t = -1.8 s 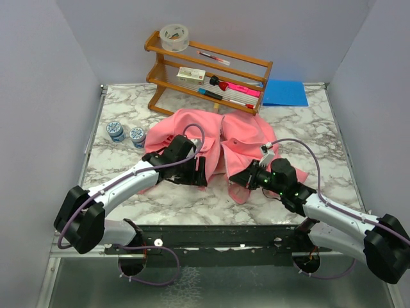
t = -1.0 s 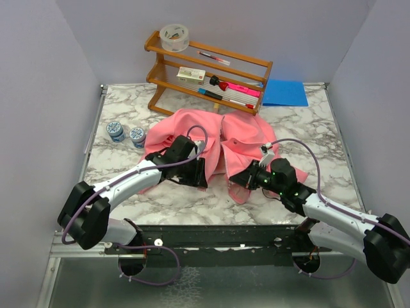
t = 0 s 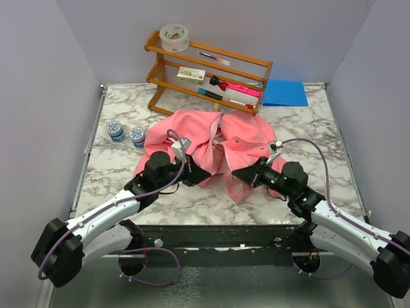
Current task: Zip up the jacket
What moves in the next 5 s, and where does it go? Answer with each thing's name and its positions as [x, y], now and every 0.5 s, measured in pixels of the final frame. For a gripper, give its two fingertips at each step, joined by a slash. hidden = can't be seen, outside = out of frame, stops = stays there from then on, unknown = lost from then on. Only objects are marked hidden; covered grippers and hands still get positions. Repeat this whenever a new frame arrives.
pink jacket: [217, 151] [217, 148] [219, 149] [220, 151] [218, 158] stops
robot's left gripper: [210, 173]/[210, 173] [204, 139]/[204, 139] [211, 134]/[211, 134] [209, 132]/[209, 132] [211, 134]/[211, 134] [213, 137]/[213, 137] [213, 138]/[213, 138] [213, 138]/[213, 138] [214, 138]/[214, 138] [215, 138]/[215, 138] [216, 135]/[216, 135]
robot's right gripper: [234, 171]/[234, 171] [237, 148]/[237, 148] [224, 135]/[224, 135] [225, 136]/[225, 136] [225, 137]/[225, 137] [223, 137]/[223, 137] [223, 136]/[223, 136] [222, 136]/[222, 136] [222, 136]/[222, 136] [221, 133]/[221, 133] [222, 128]/[222, 128]

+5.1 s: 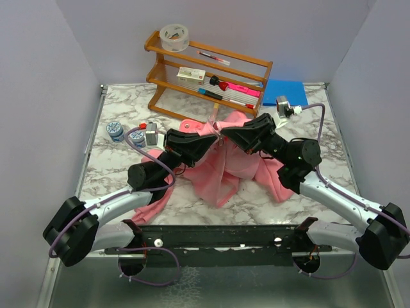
robot's left gripper: [216, 134]/[216, 134] [214, 133]/[214, 133] [215, 131]/[215, 131] [215, 132]/[215, 132] [214, 131]/[214, 131] [218, 135]/[218, 135] [220, 155]/[220, 155] [222, 181]/[222, 181] [218, 190]/[218, 190] [215, 195]/[215, 195] [215, 196]/[215, 196]
robot's right gripper: [222, 127]/[222, 127] [221, 127]/[221, 127] [221, 128]/[221, 128] [221, 124]/[221, 124] [219, 126]/[219, 126] [218, 127]/[218, 127] [221, 149]/[221, 149] [225, 173]/[225, 173] [225, 181]/[227, 180] [227, 195]/[235, 189] [222, 217]/[229, 208]

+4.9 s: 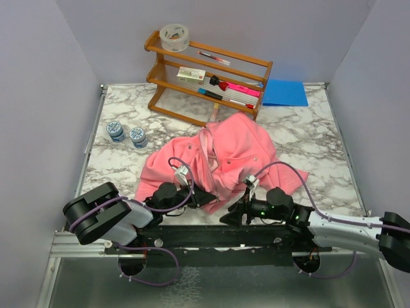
robot's right gripper: [221, 218]/[228, 208] [219, 209]/[224, 200] [215, 209]/[219, 199] [214, 209]/[218, 201] [213, 205]/[217, 197] [214, 202]/[215, 200] [214, 205]/[216, 200] [214, 207]/[217, 201] [213, 206]/[216, 200] [213, 203]/[214, 201] [213, 203]/[213, 203]

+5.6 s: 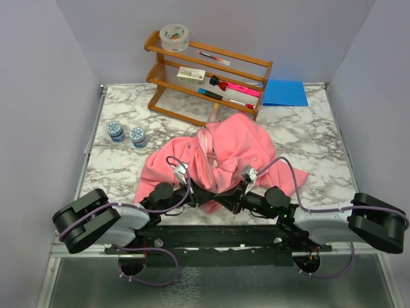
robot's left gripper: [216, 194]/[216, 194] [215, 193]/[215, 193] [214, 192]/[214, 192] [214, 192]/[214, 192] [213, 193]/[213, 193] [213, 193]/[213, 193] [213, 193]/[213, 193] [213, 185]/[213, 185] [203, 172]/[203, 172] [203, 187]/[203, 187] [203, 190]/[203, 190]
robot's right gripper: [214, 196]/[214, 196] [216, 198]/[216, 198] [219, 205]/[226, 198] [219, 201]/[228, 195] [214, 194]/[224, 188] [217, 195]/[224, 191] [221, 193]/[221, 193] [225, 188]/[225, 188] [218, 183]/[218, 183] [216, 185]/[216, 185] [215, 191]/[215, 191]

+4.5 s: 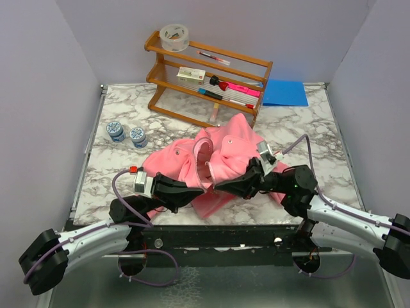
robot's left gripper: [203, 188]/[203, 188] [203, 190]/[203, 190] [206, 189]/[206, 189] [206, 189]/[206, 189] [206, 190]/[206, 190] [206, 190]/[206, 190] [207, 188]/[207, 188] [207, 186]/[207, 186] [207, 184]/[207, 184] [207, 183]/[207, 183] [208, 181]/[208, 181]
robot's right gripper: [216, 185]/[216, 185] [215, 191]/[215, 191] [213, 191]/[213, 191] [214, 191]/[214, 191] [213, 189]/[213, 189] [212, 188]/[212, 188] [212, 188]/[212, 188] [210, 181]/[210, 181] [211, 177]/[211, 177] stops

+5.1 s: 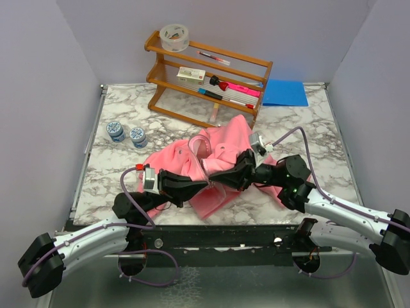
robot's left gripper: [208, 180]/[208, 180] [207, 178]/[207, 178] [207, 173]/[207, 173] [206, 172]/[206, 172] [209, 174]/[209, 174] [207, 170]/[207, 170] [207, 174]/[207, 174] [211, 174]/[211, 174] [210, 175]/[210, 175] [213, 178]/[213, 178] [217, 178]/[217, 178]
robot's right gripper: [209, 175]/[209, 175] [209, 176]/[209, 176] [209, 173]/[209, 173] [208, 172]/[208, 172] [208, 168]/[208, 168] [210, 168]/[210, 168] [211, 169]/[211, 169] [211, 165]/[211, 165] [213, 168]/[213, 168] [216, 171]/[216, 171] [218, 167]/[218, 167]

